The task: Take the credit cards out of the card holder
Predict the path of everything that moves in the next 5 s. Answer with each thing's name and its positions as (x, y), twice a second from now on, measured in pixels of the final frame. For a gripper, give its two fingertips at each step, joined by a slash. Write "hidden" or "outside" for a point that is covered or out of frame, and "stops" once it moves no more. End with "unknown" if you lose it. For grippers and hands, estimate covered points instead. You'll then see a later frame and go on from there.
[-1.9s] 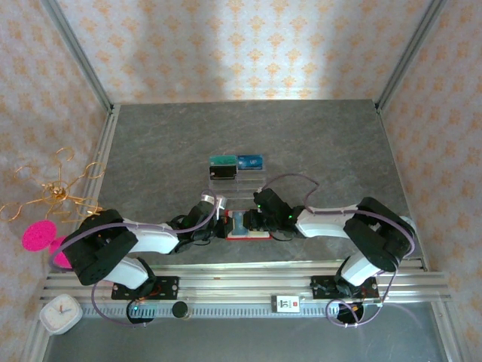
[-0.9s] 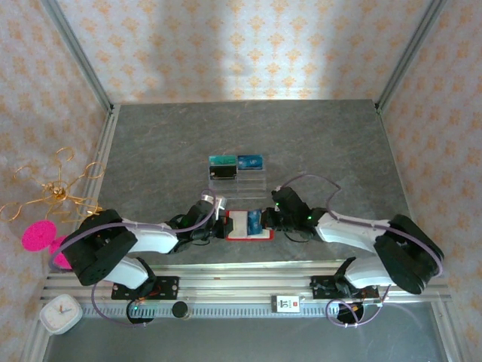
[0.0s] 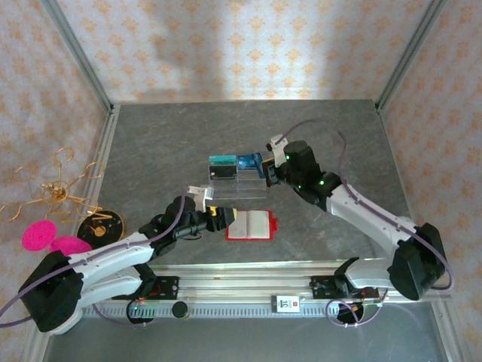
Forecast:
red card holder: (250, 225) (250, 225) (250, 225) (250, 225) (250, 225) (250, 225) (250, 225) (249, 225) (248, 225) (240, 227) (240, 228)
blue credit card: (258, 166) (242, 138) (245, 147) (251, 157) (250, 159) stops
robot's left gripper: (223, 210)/(235, 211) (214, 203)/(230, 203) (208, 191)/(226, 190) (202, 189)/(222, 189) (202, 189)/(222, 189) (201, 192)/(221, 191) (193, 198)/(210, 194) (193, 206)/(208, 202) (203, 213)/(214, 211) (211, 220)/(217, 219) (235, 219)/(238, 220)
robot's right gripper: (263, 164)/(263, 164) (246, 135)/(246, 135) (247, 144)/(247, 144) (253, 151)/(253, 151) (252, 157)/(253, 151) (240, 145)/(245, 138) (234, 220)/(242, 215) (229, 225)/(238, 220) (235, 223)/(235, 223) (236, 221)/(236, 221) (241, 217)/(246, 216)

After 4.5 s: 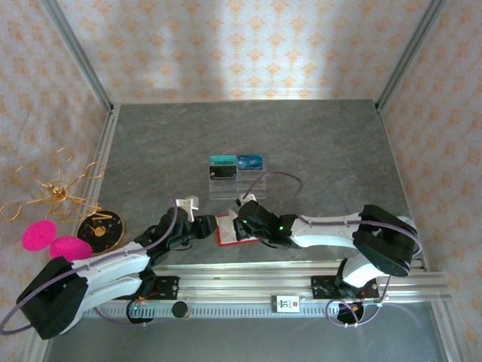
robot's left gripper: (211, 220)/(217, 219) (235, 219)/(238, 220) (245, 221)/(246, 222) (242, 219)/(243, 220) (223, 229)/(223, 229) (221, 226)/(221, 226) (222, 225)/(222, 225) (222, 225)/(222, 225) (222, 225)/(223, 225) (222, 228)/(222, 228) (226, 217)/(228, 217)
robot's right gripper: (236, 221)/(236, 221) (241, 218)/(246, 217) (253, 215)/(253, 215) (252, 227)/(252, 227) (252, 227)/(252, 227) (236, 221)/(242, 219) (230, 220)/(238, 220) (228, 222)/(236, 222) (226, 227)/(233, 226) (244, 226)/(252, 226) (243, 218)/(247, 217)

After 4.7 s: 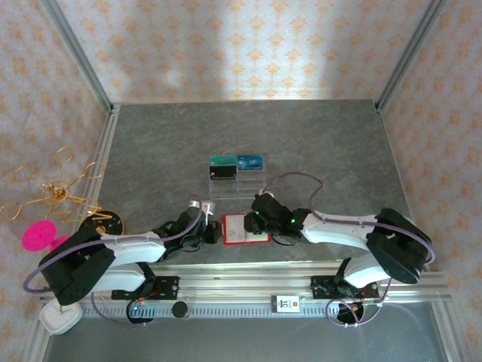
robot's left gripper: (222, 227)/(222, 227) (229, 222)/(230, 222) (230, 225)/(230, 225) (230, 225)/(230, 225) (231, 225)/(231, 225) (230, 225)/(230, 225) (230, 226)/(230, 226) (230, 222)/(231, 222) (234, 223)/(234, 223) stops
robot's right gripper: (247, 222)/(255, 222) (239, 220)/(242, 220) (240, 223)/(245, 223) (238, 224)/(243, 224) (233, 228)/(238, 228) (235, 228)/(241, 227) (239, 225)/(247, 224) (242, 219)/(247, 219) (245, 225)/(249, 225) stops

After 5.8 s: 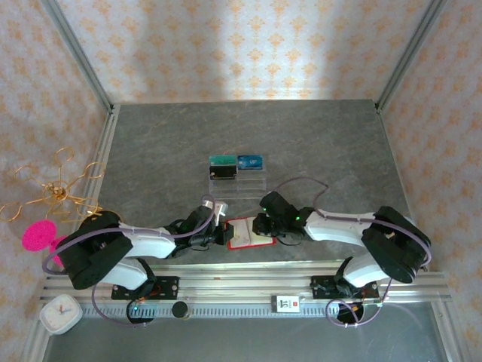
robot's right gripper: (255, 227)/(258, 227) (243, 232)/(248, 231) (247, 233)/(251, 233) (247, 233)/(252, 233) (251, 234)/(251, 234) (258, 236)/(261, 236) (252, 235)/(255, 236) (249, 236)/(253, 236) (252, 236)/(252, 236) (260, 236)/(260, 236) (252, 235)/(255, 236)

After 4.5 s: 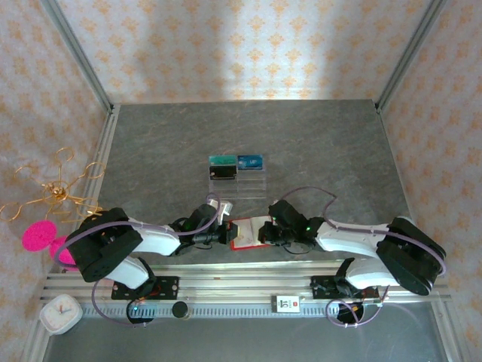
pale pink credit card: (244, 232) (245, 232) (246, 232) (253, 230) (259, 229) (259, 229) (260, 228) (261, 228) (258, 200) (256, 172) (244, 160)
robot's left gripper: (239, 230)/(239, 230) (232, 232)/(235, 233) (232, 235)/(233, 235) (236, 232)/(236, 232) (236, 233)/(236, 233) (250, 226)/(251, 227) (253, 230)/(254, 230) (255, 230)/(255, 230) (255, 230)/(255, 230) (246, 206)/(256, 209) (213, 191)/(234, 194)
robot's right gripper: (260, 236)/(260, 236) (252, 235)/(255, 235) (251, 236)/(254, 236) (255, 235)/(255, 235) (267, 235)/(270, 235) (265, 224)/(272, 225) (263, 226)/(269, 227) (265, 226)/(272, 226) (266, 224)/(266, 224) (267, 184)/(267, 184) (244, 162)/(244, 162)

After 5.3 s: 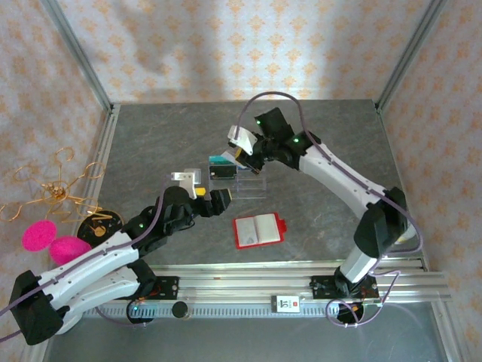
red card holder: (258, 230) (258, 230) (258, 230) (258, 230) (258, 230) (258, 230) (258, 230) (258, 230) (256, 230) (250, 230) (246, 231)
pale pink credit card: (234, 159) (245, 164) (249, 173) (251, 176) (252, 176) (252, 180) stops
robot's left gripper: (205, 189)/(228, 190) (197, 181)/(222, 181) (199, 183)/(224, 182) (200, 181)/(225, 180) (200, 180)/(225, 179) (204, 182)/(228, 182) (207, 195)/(227, 194) (204, 208)/(221, 205) (207, 210)/(221, 208) (223, 222)/(223, 222) (245, 225)/(246, 225)
robot's right gripper: (237, 158)/(237, 158) (245, 162)/(245, 162) (252, 173)/(252, 173) (253, 175)/(253, 175) (253, 174)/(253, 173) (241, 161)/(243, 153) (241, 179)/(249, 176) (241, 233)/(250, 228) (243, 231)/(243, 231) (239, 226)/(239, 226) (248, 216)/(255, 215)

